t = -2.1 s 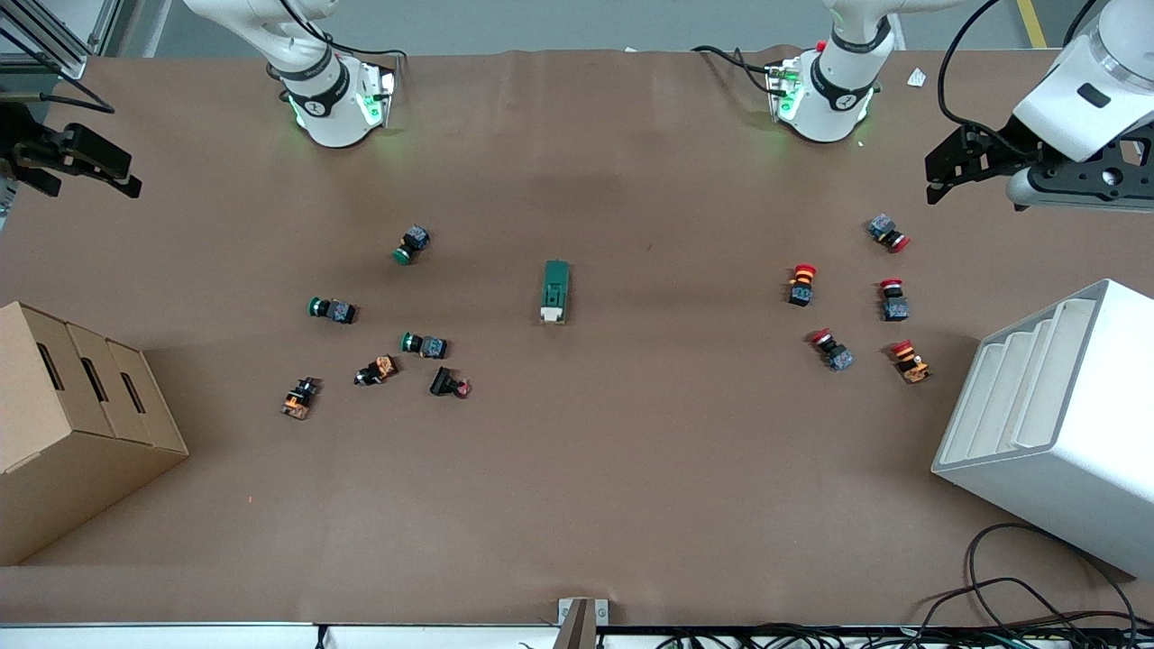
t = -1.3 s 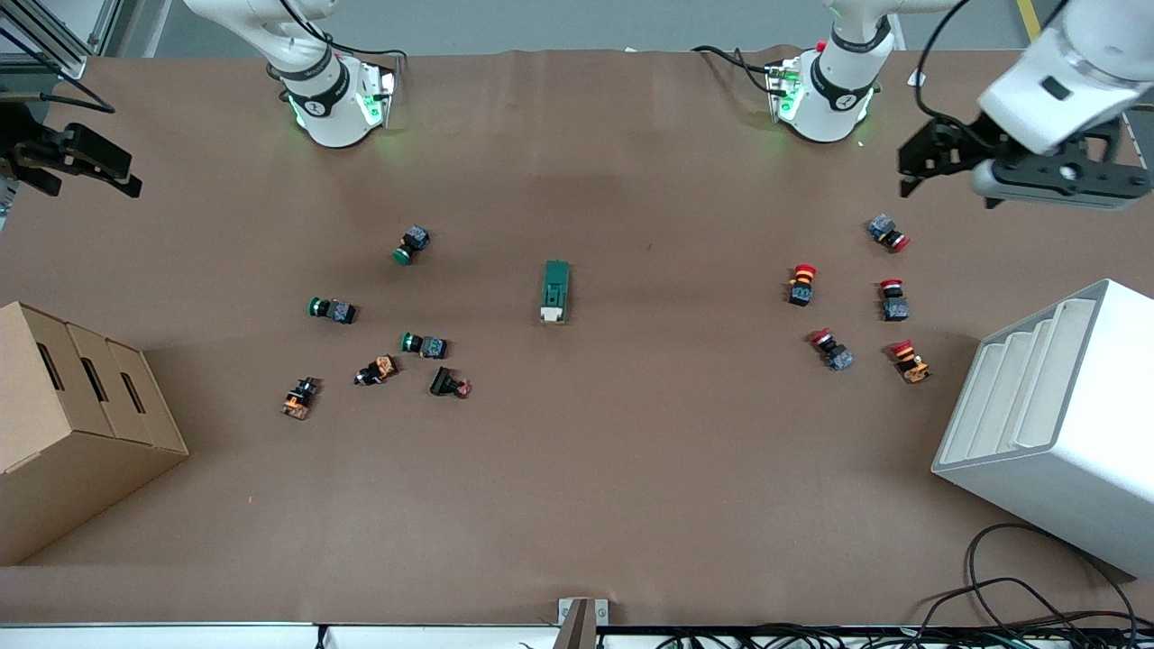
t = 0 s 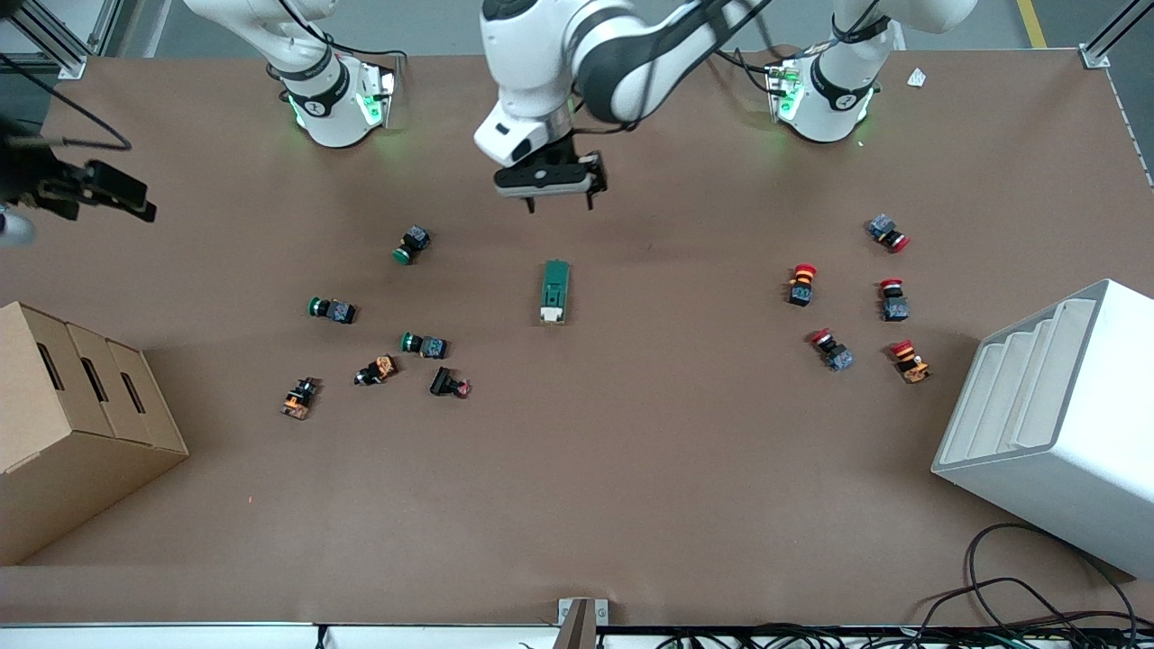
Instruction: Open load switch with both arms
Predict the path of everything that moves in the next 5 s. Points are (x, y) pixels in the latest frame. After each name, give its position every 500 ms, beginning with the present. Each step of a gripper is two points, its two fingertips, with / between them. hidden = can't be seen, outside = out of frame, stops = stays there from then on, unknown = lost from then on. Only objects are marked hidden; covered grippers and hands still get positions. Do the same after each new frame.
robot's left gripper: (533, 209)/(587, 206) (506, 247)/(553, 240) (515, 274)/(561, 268) (526, 276)/(571, 273) (535, 266)/(578, 265) stops
robot's right gripper: (81, 215)/(152, 216) (125, 283)/(187, 287) (175, 277)/(235, 296) (288, 285)/(340, 316) (381, 293)/(421, 331) (483, 292)/(506, 336) (518, 301)/(534, 344) (537, 289)/(552, 332) (529, 262)/(547, 306) (527, 240)/(546, 284) (530, 231)/(549, 273)

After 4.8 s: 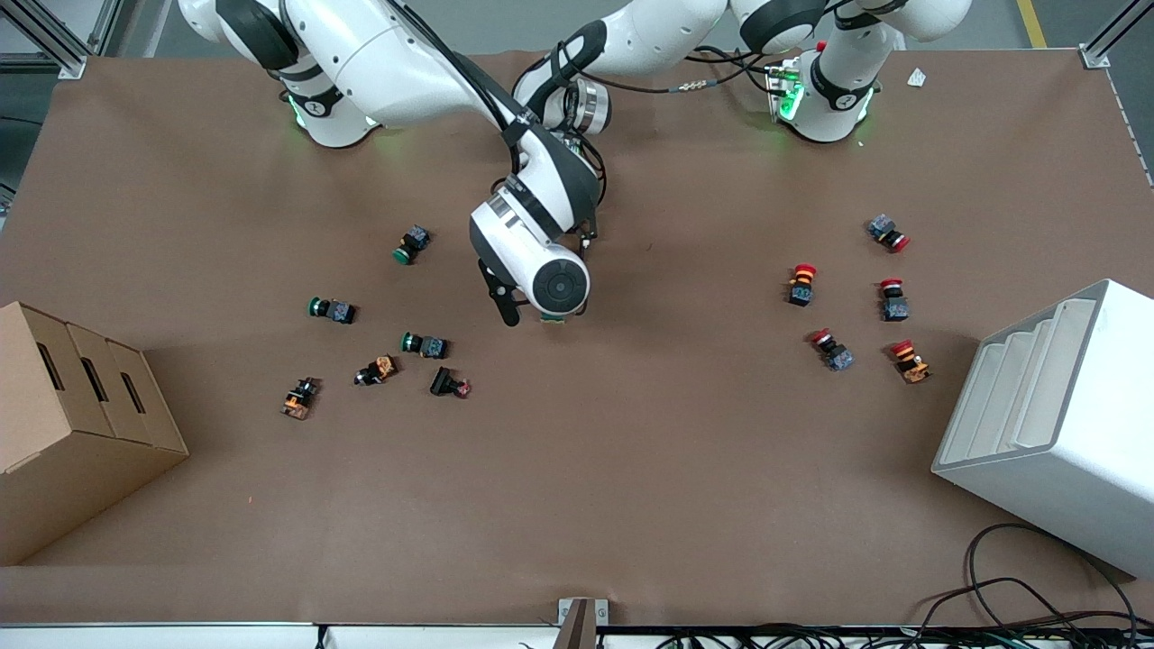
robot's left gripper: (536, 260)/(579, 260) (536, 260)/(579, 260) (536, 261)/(579, 261) (535, 261)/(578, 261) (529, 262)/(572, 262) (524, 276)/(569, 271) (513, 304)/(562, 295) (547, 339)/(604, 328) (613, 358)/(676, 345) (730, 353)/(793, 333) (884, 328)/(952, 317)
robot's right gripper: (529, 236)/(548, 279) (532, 230)/(551, 272) (534, 234)/(553, 275) (474, 259)/(509, 298) (335, 316)/(389, 338) (184, 337)/(247, 345) (127, 333)/(192, 340) (133, 330)/(199, 335) (116, 320)/(184, 326) (110, 310)/(179, 316) (117, 312)/(186, 316)

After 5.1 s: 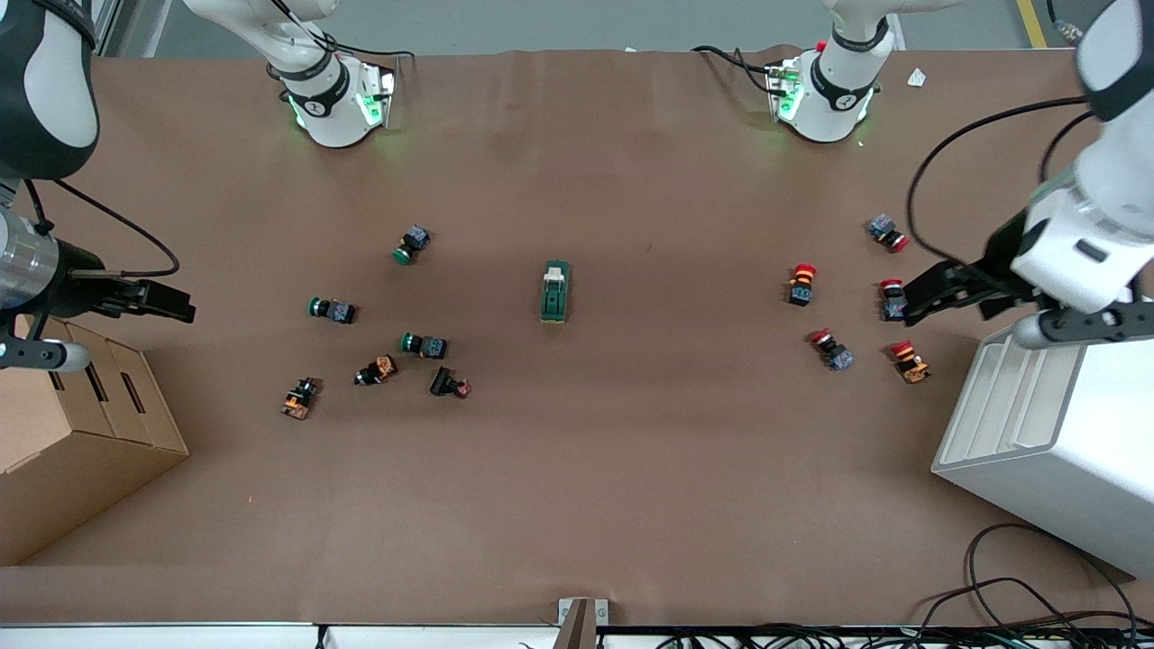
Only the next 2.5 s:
robot's left gripper: (911, 318)/(983, 312) (949, 242)/(1026, 244) (932, 192)/(1009, 194) (928, 185)/(1005, 187) (924, 178)/(1000, 179) (924, 176)/(999, 174)
robot's right gripper: (122, 311)/(190, 315) (128, 300)/(194, 304) (113, 289)/(182, 293) (86, 237)/(160, 243) (82, 202)/(155, 207) (80, 194)/(154, 200)

